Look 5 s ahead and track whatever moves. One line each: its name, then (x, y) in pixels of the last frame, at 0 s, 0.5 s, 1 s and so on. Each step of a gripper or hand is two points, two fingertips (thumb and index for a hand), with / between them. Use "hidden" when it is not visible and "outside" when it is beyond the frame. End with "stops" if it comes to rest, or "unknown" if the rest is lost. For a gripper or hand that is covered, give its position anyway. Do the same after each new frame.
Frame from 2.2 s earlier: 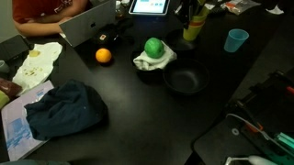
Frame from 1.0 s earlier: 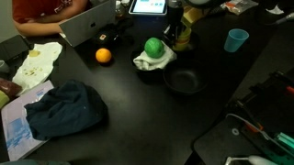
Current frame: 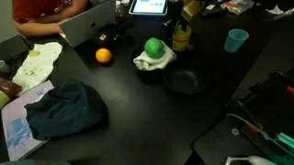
yellow plastic cup: (181, 36) (184, 36) (186, 31) (189, 22) (195, 17) (202, 29) (199, 50) (191, 63) (188, 67) (188, 70) (189, 71)
orange plastic cup: (181, 39) (182, 39) (185, 35) (187, 27) (193, 23) (199, 36) (197, 57) (189, 70) (186, 73) (186, 75) (187, 76)
gripper: (183, 31)/(171, 41) (180, 36)/(176, 39) (180, 34)/(179, 35) (182, 26)/(181, 27) (187, 16)/(186, 17) (196, 29)/(195, 30) (193, 57)/(192, 58) (185, 70)/(184, 71) (183, 71)/(182, 72) (187, 67)/(182, 75) (191, 58)/(180, 74)

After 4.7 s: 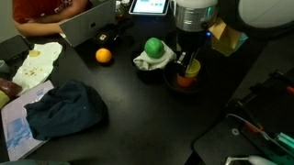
human hand: (76, 18)/(81, 22) (76, 18)/(81, 22) (76, 18)/(81, 22) (76, 18)/(81, 22) (76, 18)/(81, 22) (70, 7)/(75, 10) outside outside outside (73, 17)/(79, 21) (74, 18)/(80, 21)
gripper: (188, 64)/(181, 75) (192, 58)/(180, 74) (190, 63)/(182, 74) (187, 69)/(185, 72) (187, 68)/(184, 71) (186, 65)/(184, 67) (188, 66)/(185, 70) (188, 67)/(186, 69) (189, 68)/(187, 71) (186, 65)/(184, 67) (188, 64)/(186, 66)

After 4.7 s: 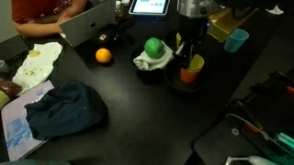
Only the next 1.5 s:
gripper: (186, 66)/(184, 67) (187, 63)/(184, 64) (191, 52)/(181, 59) (196, 31)/(179, 44)

